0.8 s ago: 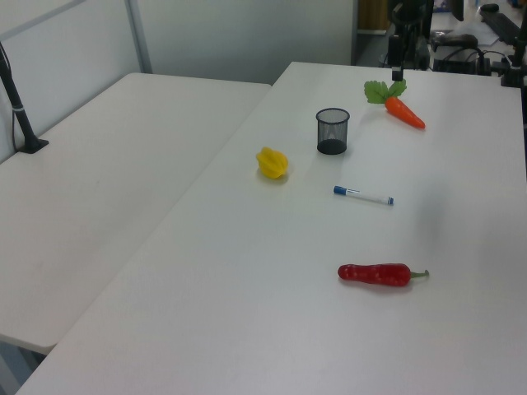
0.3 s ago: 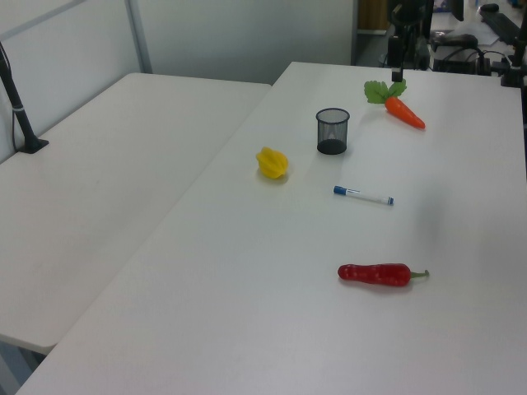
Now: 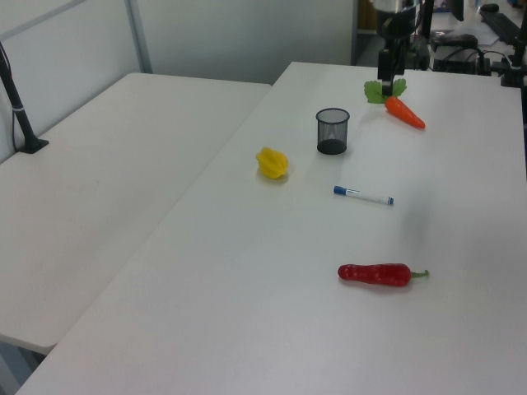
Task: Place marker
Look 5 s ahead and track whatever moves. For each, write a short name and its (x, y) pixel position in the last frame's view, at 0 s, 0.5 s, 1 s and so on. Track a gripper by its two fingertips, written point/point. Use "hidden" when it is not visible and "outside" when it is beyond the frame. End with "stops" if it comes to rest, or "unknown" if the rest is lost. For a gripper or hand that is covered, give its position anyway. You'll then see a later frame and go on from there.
white marker with blue cap: (363, 195) (363, 195) (363, 195) (363, 195) (363, 195) (363, 196) (360, 187) (369, 140) (365, 105) (347, 73) (326, 83)
gripper: (398, 77)/(387, 95) (378, 119)/(365, 139) (366, 155)/(354, 175) (359, 174)/(347, 194) (353, 187)/(345, 200) (351, 193)/(348, 198) (347, 184)/(345, 188) (356, 139)/(353, 142) (354, 101)/(351, 104) (339, 66)/(335, 68) (319, 75)/(316, 77)

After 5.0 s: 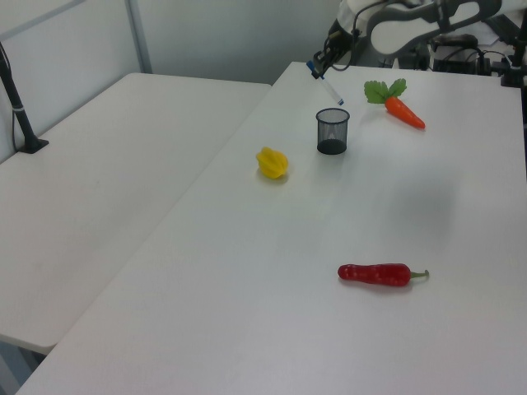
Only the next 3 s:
white marker with blue cap: (325, 83) (323, 99) (335, 121) (331, 124) stops
gripper: (319, 76)/(315, 78) (316, 92)/(313, 94) (320, 91)/(310, 97) (323, 82)/(304, 93) (344, 81)/(326, 96) (376, 73)/(363, 91) (412, 61)/(400, 78)

